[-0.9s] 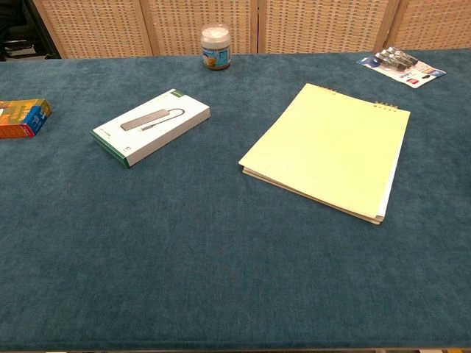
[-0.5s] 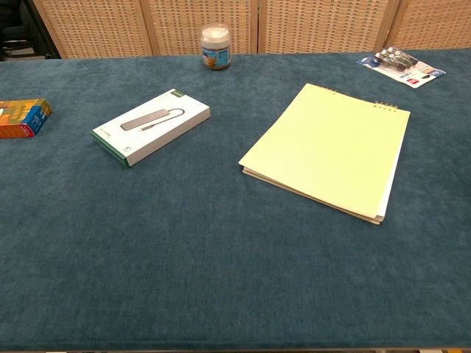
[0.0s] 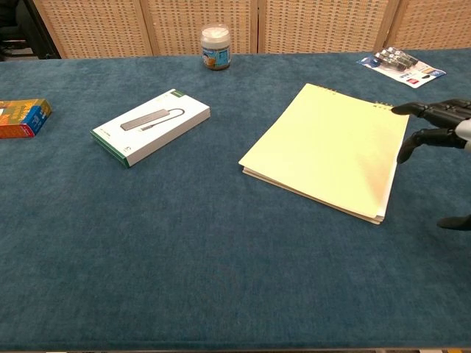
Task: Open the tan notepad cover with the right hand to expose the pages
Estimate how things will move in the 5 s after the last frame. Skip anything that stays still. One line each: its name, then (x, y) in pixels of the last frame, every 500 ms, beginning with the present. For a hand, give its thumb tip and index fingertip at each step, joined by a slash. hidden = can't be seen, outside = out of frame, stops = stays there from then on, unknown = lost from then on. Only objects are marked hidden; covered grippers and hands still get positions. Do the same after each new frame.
tan spiral notepad: (333, 149) (333, 149) (333, 149) (333, 149) (332, 149) (330, 148) (326, 145) (323, 143) (322, 141) (320, 143) (315, 155)
right robot hand: (438, 224)/(400, 162) (415, 221)/(390, 176) (407, 216)/(390, 183) (399, 217)/(386, 191) (395, 223)/(380, 196) (379, 215)/(368, 189) (359, 199)/(353, 176) (341, 178)/(336, 156) (333, 166)/(329, 149) (330, 159)/(325, 149) (325, 169)/(319, 160)

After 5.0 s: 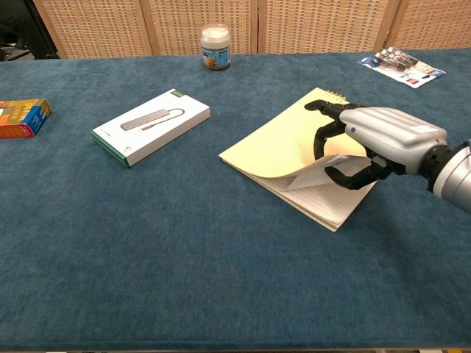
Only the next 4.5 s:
tan spiral notepad: (315, 155) (308, 181) (308, 219) (317, 240) (321, 252) (314, 218) (321, 193) (330, 190) (327, 212) (327, 212)
right robot hand: (325, 169)/(319, 160) (319, 190)/(308, 179) (328, 216)/(313, 208) (351, 255)/(336, 252) (354, 256)/(333, 246) (334, 146)/(322, 132) (361, 73)/(359, 67) (392, 52)/(395, 47) (405, 29)/(436, 0) (425, 76)/(464, 33)

